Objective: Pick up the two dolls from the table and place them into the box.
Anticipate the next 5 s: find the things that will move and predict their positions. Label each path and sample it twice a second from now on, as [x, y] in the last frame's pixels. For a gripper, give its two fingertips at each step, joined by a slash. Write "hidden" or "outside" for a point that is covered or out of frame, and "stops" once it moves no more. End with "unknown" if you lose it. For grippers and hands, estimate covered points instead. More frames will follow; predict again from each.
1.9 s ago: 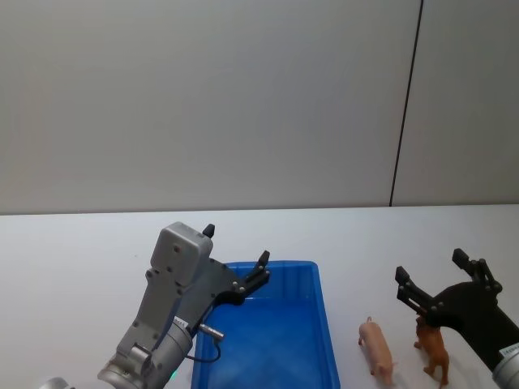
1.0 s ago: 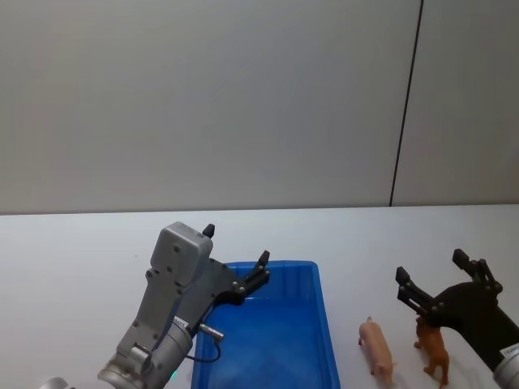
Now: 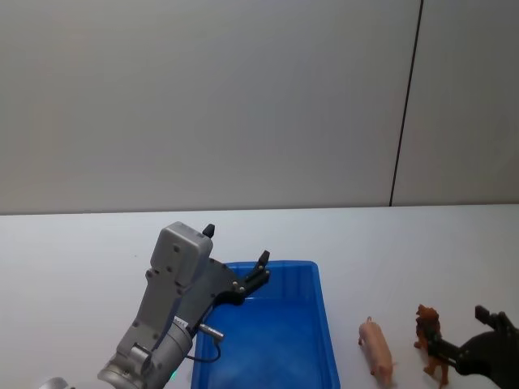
brown toy lion: [432, 344] [432, 344] [432, 344] [428, 327] [410, 284] [349, 264] [276, 298] [247, 312] stops
robot's right gripper: [428, 332]/[476, 313] [421, 353]/[467, 335] [421, 357]/[447, 349] [428, 344]/[442, 340] [409, 299]/[423, 294] [351, 278]/[364, 270] [301, 291]/[317, 280] [277, 298]/[311, 274] [308, 304]/[348, 277] [345, 326]/[387, 301] [362, 353]/[405, 331]

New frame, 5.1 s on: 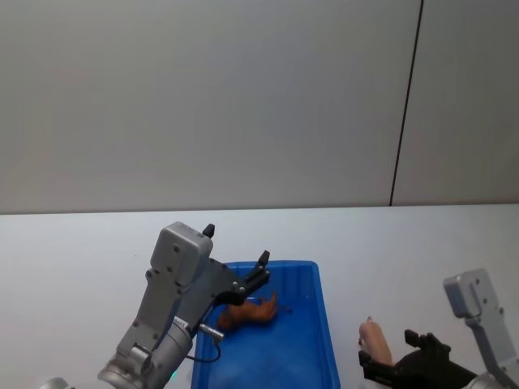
pink toy pig: [376, 350] [376, 350] [376, 336] [367, 294] [322, 271] [300, 296] [278, 320] [256, 344] stops
robot's left gripper: [210, 226]/[263, 252] [210, 226]/[263, 252] [210, 226]/[263, 252] [210, 226]/[263, 252] [210, 226]/[263, 252] [210, 226]/[263, 252] [210, 226]/[263, 252] [210, 226]/[263, 252] [187, 237]/[240, 261] [129, 286]/[186, 303] [105, 337]/[162, 350]
robot's right gripper: [362, 357]/[405, 337] [362, 364]/[392, 351] [371, 351]/[387, 343] [362, 307]/[379, 299] [315, 288]/[331, 278] [273, 301]/[302, 280] [294, 307]/[334, 278] [335, 317]/[375, 288] [349, 320]/[389, 291] [353, 322]/[393, 292] [354, 321]/[394, 292]

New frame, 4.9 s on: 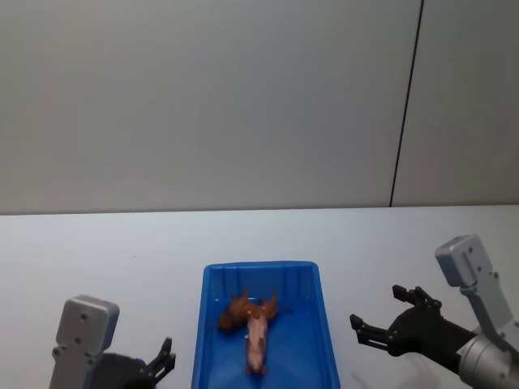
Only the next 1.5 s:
blue toy figure: [138, 378] [138, 378] [137, 378] [132, 359]
robot's left gripper: [107, 328]/[164, 341] [109, 359]/[164, 373] [115, 372]/[158, 385] [115, 362]/[142, 371]

